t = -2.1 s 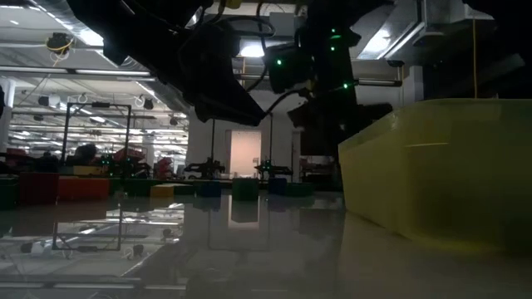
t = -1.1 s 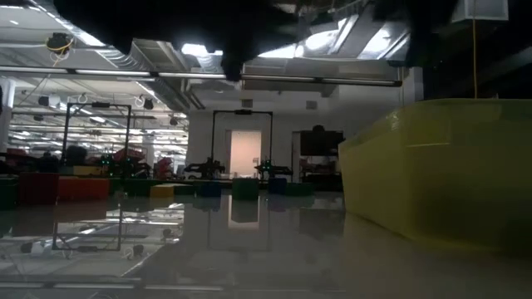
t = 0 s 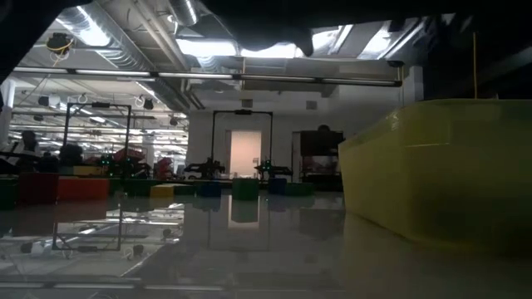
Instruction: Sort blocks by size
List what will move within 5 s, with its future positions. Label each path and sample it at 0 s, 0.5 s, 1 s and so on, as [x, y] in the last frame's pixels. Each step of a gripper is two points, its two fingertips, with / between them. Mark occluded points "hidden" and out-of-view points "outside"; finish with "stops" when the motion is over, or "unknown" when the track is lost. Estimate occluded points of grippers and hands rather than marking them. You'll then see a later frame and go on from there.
green rectangular block: [299, 189] [299, 189] [299, 189] [299, 189] [299, 189] [299, 189] [299, 189] [299, 189] [298, 189] [303, 166] [345, 129]
robot's left gripper: outside outside outside [368, 78]/[378, 69] [275, 72]/[279, 69] [204, 88]/[206, 86] [201, 127]/[201, 127] [198, 139]/[199, 139] [198, 139]/[200, 139] [202, 136]/[205, 134] [231, 125]/[237, 122]
robot's right gripper: outside outside outside [524, 14]/[489, 14] [359, 64]/[350, 62] [294, 103]/[297, 104] [294, 150]/[302, 151] [291, 172]/[299, 172] [288, 189]/[295, 188] [296, 170]/[301, 170] [333, 104]/[331, 114]

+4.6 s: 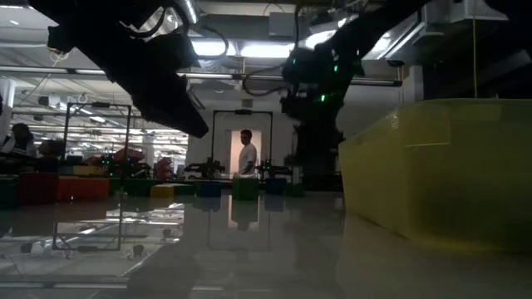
green rectangular block: [304, 162] [351, 124] [397, 86] hidden hidden hidden hidden hidden hidden hidden hidden
robot's left gripper: [204, 135]/[207, 132] [233, 126]/[239, 124] [232, 134]/[238, 132] [235, 123]/[242, 120] [252, 153]/[258, 153] [252, 168]/[257, 169] [249, 178]/[254, 180] [252, 180]/[256, 182] [265, 182]/[268, 183] [263, 180]/[267, 182] [260, 180]/[267, 183]
robot's right gripper: [299, 160]/[304, 161] [343, 99]/[339, 110] [424, 65]/[396, 86] [436, 66]/[402, 89] [459, 74]/[422, 95] [452, 80]/[416, 98] [449, 81]/[414, 98] [447, 82]/[412, 98] stops

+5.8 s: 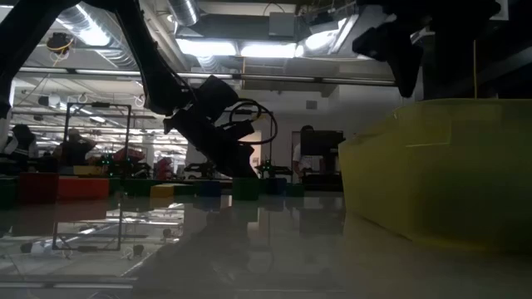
dark blue block: [269, 186] [287, 122] [305, 57] [314, 15] [310, 4] hidden hidden [320, 9] hidden hidden hidden
robot's left gripper: [256, 185]/[260, 186] [284, 117]/[286, 110] [309, 39]/[307, 25] [311, 24]/[307, 9] [311, 10]/outside [311, 1]/outside [310, 2]/outside [312, 30]/[307, 4] [307, 62]/[303, 44] [305, 72]/[305, 58] [302, 80]/[306, 67]
robot's right gripper: [443, 78]/[408, 90] [372, 54]/[356, 57] [327, 34]/[313, 35] [326, 15]/[308, 20] outside/[300, 6] outside/[291, 1] [301, 2]/[291, 2] [309, 16]/[299, 16] [435, 13]/[414, 34] outside outside

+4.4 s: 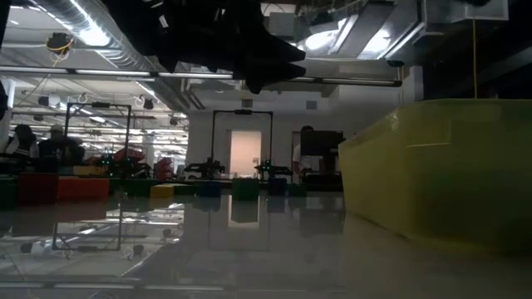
dark blue block: [278, 187] [278, 187] [278, 187] [278, 187] [278, 187] [278, 187] [278, 187] [278, 184] [277, 176] [277, 169] [286, 112]
robot's left gripper: [305, 72]/[305, 58] [304, 76]/[306, 61] [286, 112]/[293, 105] [276, 141]/[283, 139] [275, 147]/[280, 146] [272, 169]/[276, 172] [274, 174]/[278, 177] [272, 178]/[275, 180] [274, 192]/[278, 195] [280, 193]/[282, 194] [297, 113]/[298, 107]
robot's right gripper: outside outside outside outside outside outside outside outside outside/[517, 22] outside/[495, 22] [425, 28]/[393, 17]

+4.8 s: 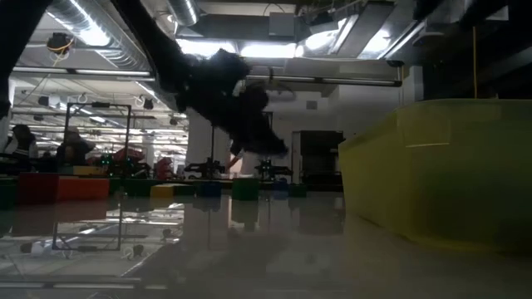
dark blue block: [275, 147] [301, 60] [317, 8] hidden hidden [371, 6] hidden hidden hidden hidden hidden
robot's left gripper: [285, 155]/[288, 153] [320, 51]/[319, 41] outside outside outside [324, 36]/[315, 2] [314, 81]/[310, 60] [310, 93]/[308, 75] [262, 153]/[268, 150] [245, 188]/[251, 190] [256, 194]/[260, 194]
robot's right gripper: [462, 19]/[420, 11] [365, 23]/[345, 13] outside outside outside outside outside outside outside outside outside

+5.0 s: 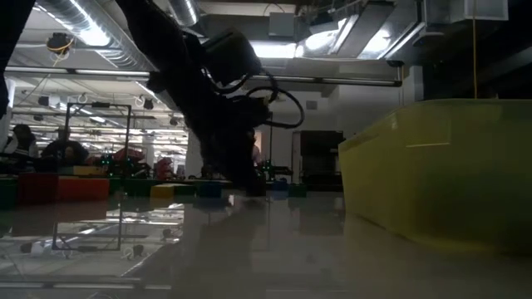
green cube: [253, 184] [281, 126] [310, 67] [326, 33] [325, 36] [327, 24] [329, 13] [354, 16] [453, 36] hidden hidden
robot's left gripper: [256, 194]/[260, 194] [336, 89]/[335, 72] [346, 46]/[340, 29] [345, 43]/[337, 25] [340, 53]/[332, 35] [346, 33]/[337, 14] [349, 12]/outside [357, 28]/[346, 0] [343, 82]/[334, 58] [339, 102]/[343, 88] [320, 121]/[329, 113]
robot's right gripper: outside [462, 39]/[415, 23] [371, 64]/[344, 50] [347, 43]/[319, 31] [347, 24]/[319, 8] [345, 7]/outside [338, 9]/outside [345, 8]/[324, 2] outside/[524, 42] outside outside

